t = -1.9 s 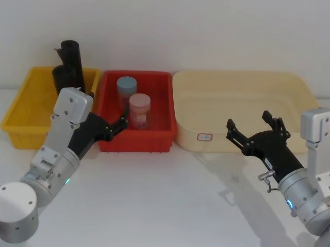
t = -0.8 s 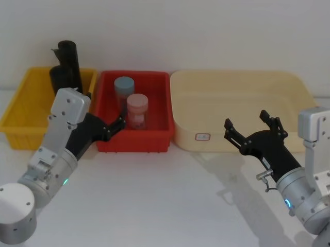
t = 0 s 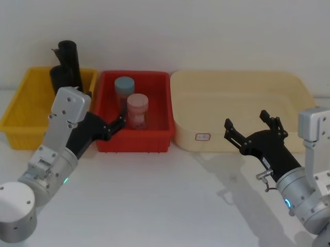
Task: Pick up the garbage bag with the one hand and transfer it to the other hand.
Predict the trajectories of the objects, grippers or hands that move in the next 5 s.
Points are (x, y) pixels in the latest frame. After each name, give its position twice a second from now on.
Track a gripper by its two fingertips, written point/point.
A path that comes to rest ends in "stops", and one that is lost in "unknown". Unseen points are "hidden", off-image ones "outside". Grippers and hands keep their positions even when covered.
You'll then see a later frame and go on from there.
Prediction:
left gripper: (89, 94)/(124, 110) (82, 85)/(118, 103) (44, 89)/(77, 104) (5, 93)/(37, 105) (0, 93)/(30, 103) (5, 92)/(42, 103) (19, 95)/(56, 105) (35, 97)/(70, 108) (44, 96)/(79, 106) (44, 94)/(79, 103) (44, 91)/(79, 100)
right gripper: (228, 121)/(263, 113) (222, 114)/(255, 103) (202, 96)/(233, 85) (183, 78)/(212, 68) (170, 75)/(197, 65) (157, 80)/(183, 69) (149, 85)/(175, 73) (146, 88)/(171, 76) (143, 91)/(169, 78) stops

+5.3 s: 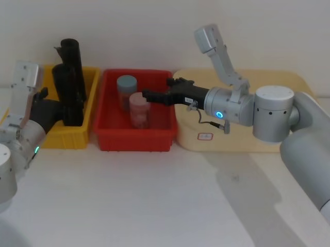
pink-lidded jar: (139, 111) (139, 111) (139, 111) (139, 111) (139, 111) (139, 111) (139, 111) (140, 110) (147, 93) (174, 78) (206, 66)
left gripper: (45, 90)/(80, 98) (48, 89)/(83, 97) (49, 88)/(83, 97) (52, 88)/(82, 96) (56, 89)/(78, 95) (59, 90)/(76, 95) (59, 89)/(76, 95) (59, 89)/(77, 94) stops
right gripper: (144, 93)/(169, 81) (139, 98)/(163, 86) (134, 100)/(158, 89) (130, 103)/(151, 92) (127, 108)/(143, 97) (125, 111)/(136, 102) (126, 110)/(137, 101) (127, 108)/(138, 100) (135, 88)/(148, 82) (163, 72)/(177, 68) (196, 61)/(211, 57)

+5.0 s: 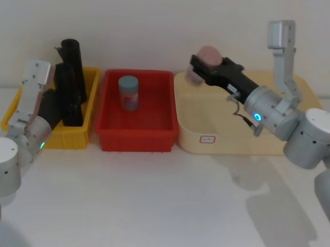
black garbage bag roll: (69, 95) (69, 95) (69, 95) (69, 94) (72, 85) (84, 64) (103, 56) (129, 58) (152, 60) (166, 61) (169, 65)
pink-lidded jar: (203, 65) (239, 82) (254, 95) (251, 103) stops
left gripper: (62, 89)/(79, 94) (62, 89)/(79, 94) (62, 89)/(79, 94) (62, 87)/(80, 93) (66, 78)/(84, 84) (79, 56)/(95, 63) (100, 47)/(114, 55) (127, 49)/(140, 58) (150, 51)/(162, 61) (165, 52)/(177, 62) (168, 55)/(180, 65)
right gripper: (193, 60)/(208, 56) (230, 76)/(245, 74) (249, 83)/(268, 86) (254, 85)/(281, 91) (256, 84)/(283, 89) (256, 77)/(285, 82) (254, 68)/(283, 70) (247, 58)/(279, 56) (237, 54)/(269, 47) (219, 61)/(247, 48) (214, 61)/(237, 45)

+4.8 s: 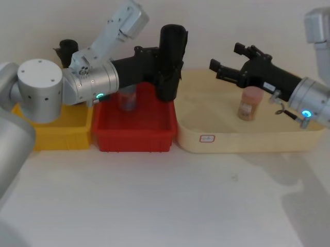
black garbage bag roll: (170, 63) (167, 68) (176, 69) (178, 69) (181, 69) (184, 68) (187, 67) stops
left gripper: (169, 53)/(181, 63) (165, 59)/(177, 69) (175, 60)/(187, 70) (177, 59)/(189, 70) (180, 59)/(192, 69) (183, 57)/(195, 68) (186, 57)/(198, 67) stops
right gripper: (212, 64)/(237, 47) (218, 54)/(236, 40) (206, 48)/(223, 35) (199, 50)/(216, 35) (190, 52)/(208, 35) (182, 53)/(200, 35) (177, 51)/(194, 33) (173, 50)/(189, 33) (172, 48)/(186, 35) (172, 47)/(182, 37) (172, 46)/(181, 37)

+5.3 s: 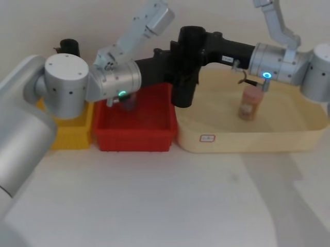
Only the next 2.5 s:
black garbage bag roll: (187, 66) (186, 66) (189, 65) (193, 62) (207, 61) (227, 88)
left gripper: (187, 56)/(199, 67) (186, 56)/(197, 67) (183, 53)/(201, 69) (181, 50)/(204, 71) stops
right gripper: (172, 45)/(180, 38) (171, 45)/(179, 38) (173, 44)/(181, 36) (176, 41)/(185, 34) (188, 35)/(201, 26) (203, 30)/(226, 20)

